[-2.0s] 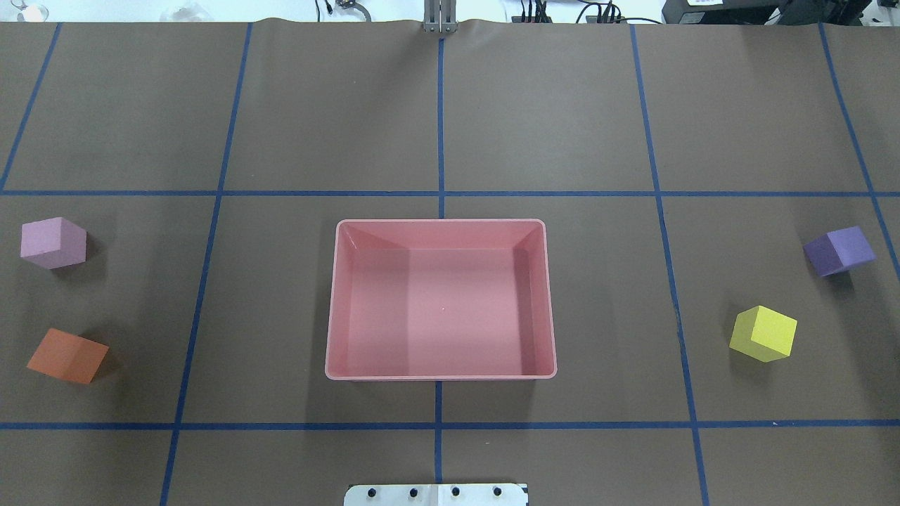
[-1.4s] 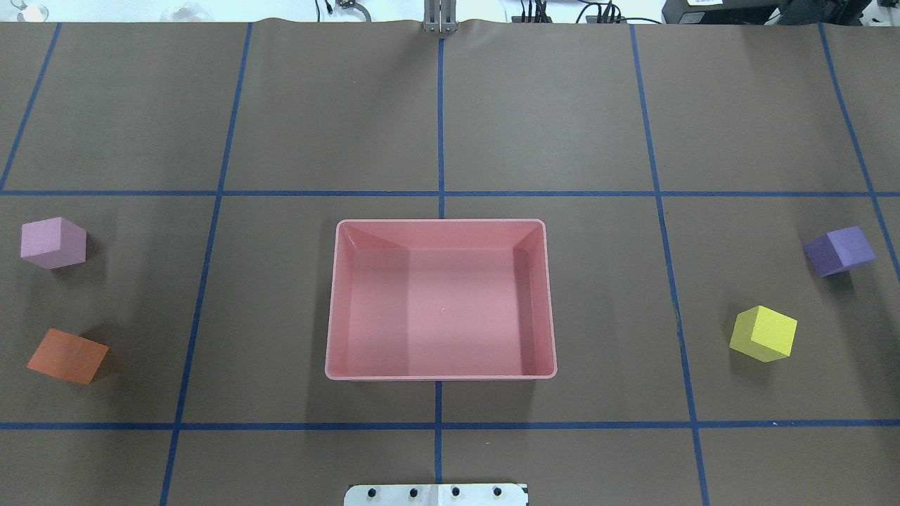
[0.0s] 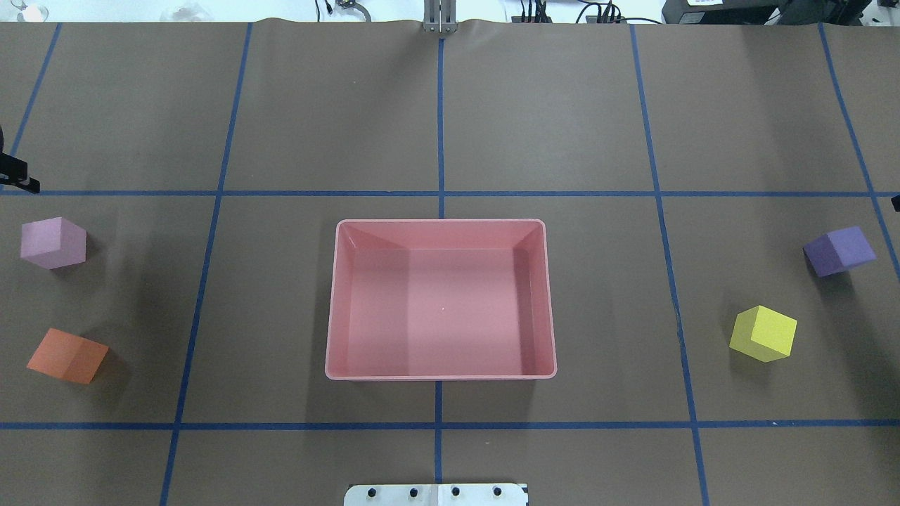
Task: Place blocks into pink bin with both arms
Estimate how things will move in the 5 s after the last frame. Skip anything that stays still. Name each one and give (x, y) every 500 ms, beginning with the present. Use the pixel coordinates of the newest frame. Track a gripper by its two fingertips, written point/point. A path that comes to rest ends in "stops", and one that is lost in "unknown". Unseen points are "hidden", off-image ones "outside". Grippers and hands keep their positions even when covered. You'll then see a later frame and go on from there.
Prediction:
light pink block: (53, 242) (53, 242) (53, 243) (62, 238) (141, 214) (284, 211) (381, 258) (412, 287) (437, 311) stops
robot's left gripper: outside/(36, 190) (19, 226)/(70, 218) (22, 244)/(73, 238) (47, 240)/(80, 237) (114, 205)/(144, 196) (276, 211)/(305, 194) (388, 280)/(420, 265) (383, 293)/(431, 271) stops
robot's right gripper: (896, 206)/outside (897, 208)/outside (897, 208)/outside (897, 209)/outside (891, 208)/outside (865, 203)/outside (852, 206)/(899, 201) (848, 217)/(898, 206) (840, 245)/(888, 234) (836, 257)/(883, 247) (826, 267)/(873, 256)

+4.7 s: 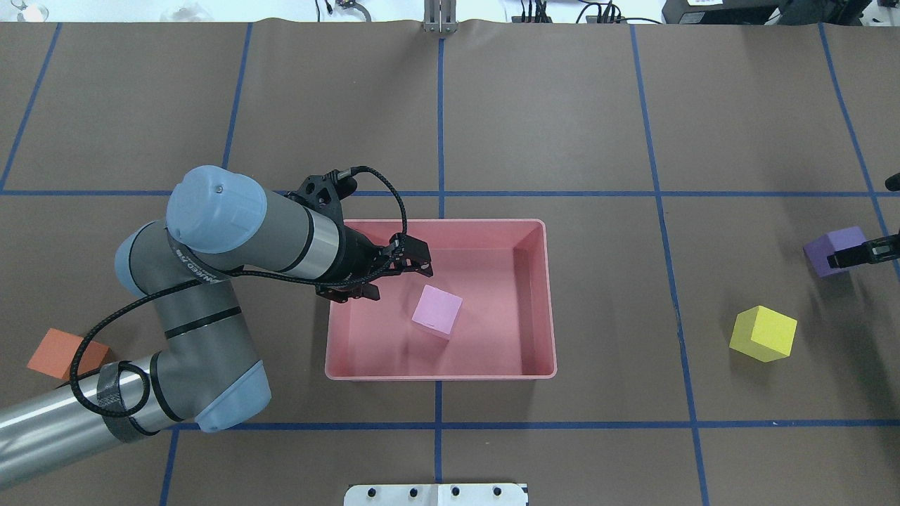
purple block: (840, 252) (836, 251) (810, 237) (741, 214) (605, 240) (495, 291) (484, 332) (480, 349) stops
robot's left gripper: (380, 292)/(428, 271) (376, 294)/(424, 273) (368, 287)/(416, 266) (324, 268)/(371, 250) (224, 244)/(269, 234) (159, 241)/(203, 237) (105, 251)/(148, 251) (52, 281)/(98, 288) (15, 309)/(64, 329) (13, 333)/(61, 357) (22, 340)/(71, 361)
robot's right gripper: (831, 262)/(878, 251) (824, 270)/(870, 259) (803, 251)/(833, 244) (725, 222)/(755, 222) (582, 246)/(615, 255) (459, 308)/(498, 317) (432, 324)/(493, 336) (477, 272)/(540, 279) (544, 231)/(608, 228) (619, 222)/(681, 210) (668, 217)/(729, 201)

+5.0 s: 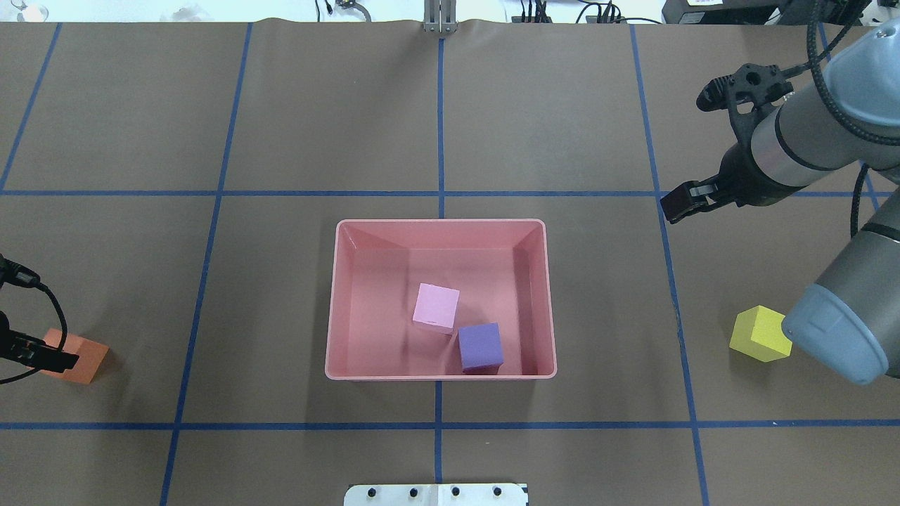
orange block: (67, 356) (67, 356) (71, 357) (89, 354) (168, 312) (305, 273) (369, 292) stops
robot's left gripper: (23, 340)/(71, 361) (40, 340)/(87, 360) (58, 349)/(101, 367) (79, 355)/(108, 367) (157, 308)/(189, 315) (295, 272)/(333, 271) (364, 278)/(422, 272) stops
robot's right gripper: (669, 217)/(731, 201) (678, 219)/(740, 203) (678, 220)/(739, 204) (680, 218)/(741, 202) (705, 220)/(765, 200) (732, 237)/(788, 217) (742, 246)/(795, 228) (764, 264)/(820, 266) (754, 297)/(808, 309) (756, 315)/(810, 331) (748, 320)/(802, 337)

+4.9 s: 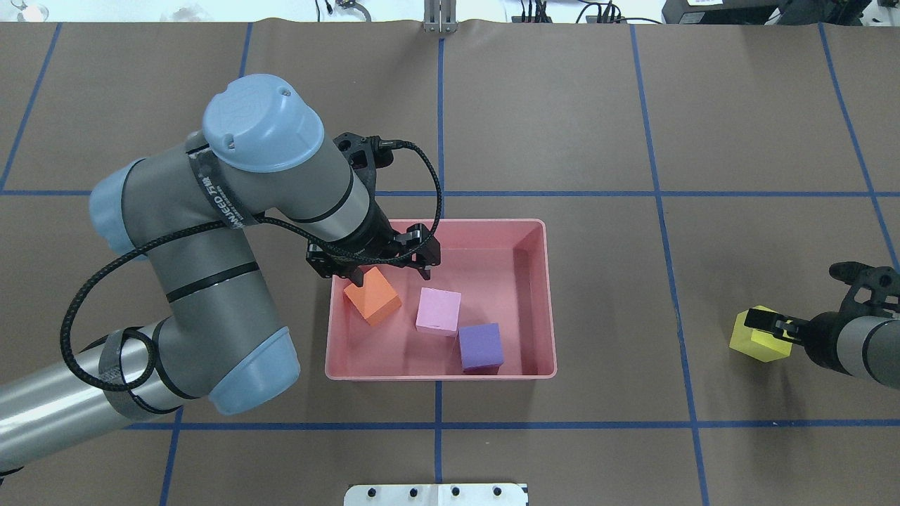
yellow block: (762, 333) (762, 333) (764, 333) (741, 316) (688, 282) (594, 264) (523, 266) (493, 270) stops
robot's left gripper: (364, 279)/(425, 274) (361, 282)/(421, 276) (358, 283)/(418, 277) (355, 282)/(416, 276) (282, 271)/(341, 270) (198, 260)/(254, 272) (183, 260)/(238, 274) (151, 244)/(206, 259) (1, 192)/(56, 215) outside outside
robot's right gripper: (749, 319)/(802, 336) (746, 326)/(800, 341) (744, 333)/(796, 346) (738, 325)/(775, 334) (670, 283)/(705, 294) (576, 260)/(613, 272) (501, 266)/(556, 284) (534, 263)/(599, 272) (663, 212)/(730, 203) (864, 183)/outside outside

